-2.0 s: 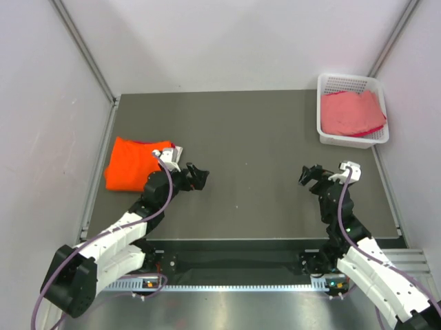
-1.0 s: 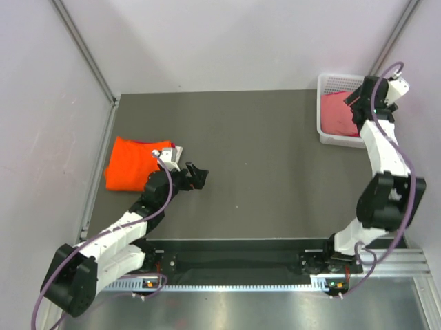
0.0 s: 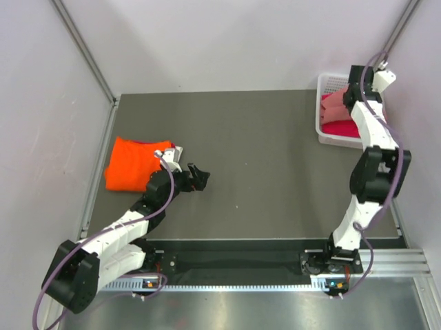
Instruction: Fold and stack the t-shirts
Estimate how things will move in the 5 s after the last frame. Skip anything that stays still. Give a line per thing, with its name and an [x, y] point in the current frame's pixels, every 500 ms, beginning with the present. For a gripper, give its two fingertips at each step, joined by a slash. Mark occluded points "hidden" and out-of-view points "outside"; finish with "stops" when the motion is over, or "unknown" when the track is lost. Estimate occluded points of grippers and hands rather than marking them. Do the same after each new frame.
salmon pink t-shirt: [350, 107] [316, 100] [263, 161] [257, 166] [257, 166] [257, 166] [270, 168] [278, 168] [258, 178] [249, 202] [249, 202]
robot's left gripper: [190, 172]/[209, 173] [190, 172]/[209, 173] [188, 170]/[207, 171] [188, 171]/[207, 171] [189, 171]/[208, 171] [194, 172]/[212, 173] [202, 174]/[220, 176] [208, 174]/[227, 179] [186, 166]/[207, 167] [191, 172]/[212, 173] [195, 172]/[215, 175]
robot's right gripper: [356, 104]/[356, 104] [324, 53]/[325, 54] [278, 115]/[304, 119] [280, 173]/[297, 172] [278, 189]/[292, 189] [280, 182]/[283, 182] [295, 152]/[295, 152] [286, 146]/[286, 146] [271, 130]/[271, 130] [271, 167]/[287, 165] [279, 188]/[293, 187]

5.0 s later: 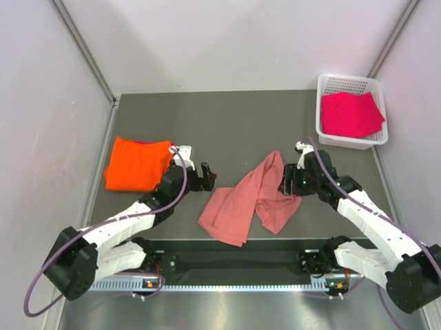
salmon pink t-shirt: [249, 202] [249, 202] [253, 199] [256, 196] [266, 195] [270, 195] [272, 193] [276, 190] [270, 188] [266, 186] [261, 184]
robot's left gripper: [195, 172]/[215, 175] [201, 180]/[221, 183] [200, 185]/[220, 189] [209, 191]/[228, 198] [228, 200]/[247, 210] [247, 220]/[259, 231] [245, 228]/[249, 232] [233, 210]/[233, 210] [210, 176]/[210, 176] [202, 170]/[202, 170] [199, 155]/[199, 155]
robot's right gripper: [279, 188]/[293, 187] [272, 196]/[281, 195] [271, 194]/[273, 194] [300, 173]/[300, 173] [339, 160]/[339, 160] [337, 160]/[337, 160] [335, 162]/[335, 162] [334, 164]/[334, 164] [328, 165]/[328, 165] [327, 165]/[327, 165] [326, 153]/[326, 153]

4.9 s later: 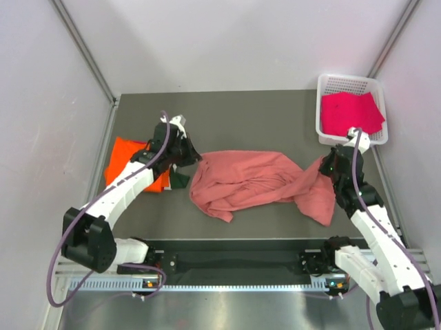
salmon pink t-shirt: [262, 184] [255, 186] [247, 188] [258, 190] stops
robot's left gripper: [200, 158]/[200, 158] [184, 131]/[184, 131] [170, 118]/[170, 118] [184, 147]/[199, 142] [196, 187]/[217, 189] [206, 207]/[222, 213] [200, 214]/[214, 220] [204, 222]/[211, 225] [194, 189]/[194, 189] [179, 151]/[179, 151] [183, 163]/[183, 163]
robot's right gripper: [326, 158]/[326, 158] [340, 125]/[340, 125] [374, 139]/[374, 139] [336, 145]/[336, 145] [329, 154]/[329, 154] [328, 159]/[328, 159] [330, 159]/[330, 159] [330, 159]/[330, 159] [320, 164]/[320, 164] [319, 156]/[319, 156] [309, 179]/[309, 179]

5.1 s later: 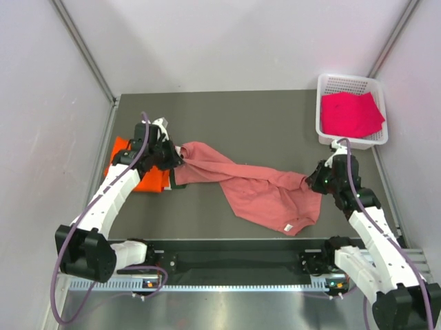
salmon pink t-shirt: [259, 190] [259, 190] [259, 190] [259, 190] [259, 189] [259, 188] [261, 180] [266, 161] [268, 173] [271, 150] [286, 75]
robot's left gripper: [184, 163]/[184, 163] [188, 166]/[188, 166] [194, 154]/[194, 154] [193, 153]/[193, 153] [191, 152]/[191, 152] [191, 152]/[191, 152] [188, 132]/[188, 132] [149, 103]/[149, 103] [153, 109]/[153, 109] [182, 54]/[182, 54] [156, 34]/[156, 34]
robot's right gripper: [307, 180]/[307, 180] [298, 178]/[298, 178] [301, 167]/[304, 168] [297, 170]/[304, 173] [293, 175]/[299, 177] [293, 180]/[293, 180] [308, 133]/[308, 133] [365, 111]/[365, 111] [413, 110]/[413, 110] [351, 12]/[351, 12] [393, 2]/[393, 2]

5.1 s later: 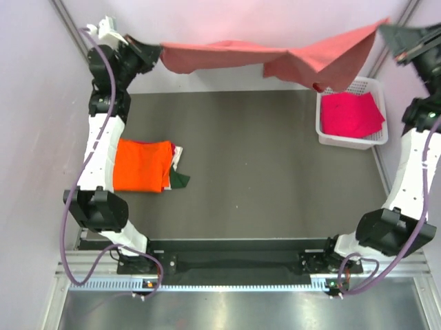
salmon pink t-shirt: [289, 60] [259, 116] [249, 141] [250, 142] [251, 141] [251, 138] stops
robot's left gripper: [161, 47]/[161, 47] [170, 136]/[170, 136] [173, 171]/[173, 171] [173, 172]/[173, 172] [176, 151]/[176, 151] [177, 149]/[177, 149] [177, 144]/[177, 144] [173, 146]/[184, 138] [159, 135]/[177, 124] [173, 151]/[196, 144] [178, 167]/[200, 162]
robot's right gripper: [380, 24]/[380, 24] [336, 123]/[336, 123] [327, 168]/[327, 168] [331, 170]/[331, 170] [324, 147]/[324, 147] [315, 126]/[315, 126] [308, 118]/[308, 118] [296, 109]/[315, 118] [306, 133]/[324, 143] [309, 160]/[324, 170] [307, 166]/[322, 174]

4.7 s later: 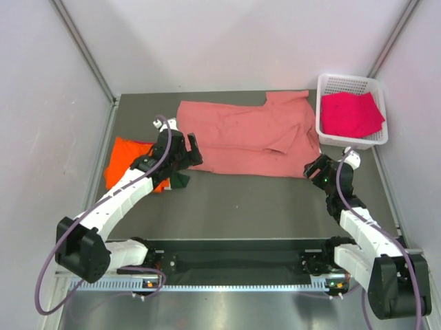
folded shirt stack with orange top: [142, 166] [142, 166] [142, 166] [139, 165] [125, 165] [118, 165] stops
robot's left gripper: [178, 162]/[200, 156] [179, 167]/[200, 162] [179, 173]/[199, 168] [173, 176]/[191, 170] [150, 176]/[165, 163] [145, 175]/[159, 160] [153, 167]/[168, 153] [158, 168]/[173, 154] [160, 168]/[174, 155] [170, 172]/[180, 164] [172, 168]/[179, 163]
robot's right gripper: [307, 165]/[322, 174] [307, 164]/[322, 173] [307, 164]/[322, 172] [307, 164]/[322, 172] [306, 165]/[321, 173] [317, 161]/[333, 171] [318, 166]/[333, 177] [317, 179]/[325, 191] [315, 169]/[319, 177] [324, 176]/[324, 176] [322, 177]/[322, 177]

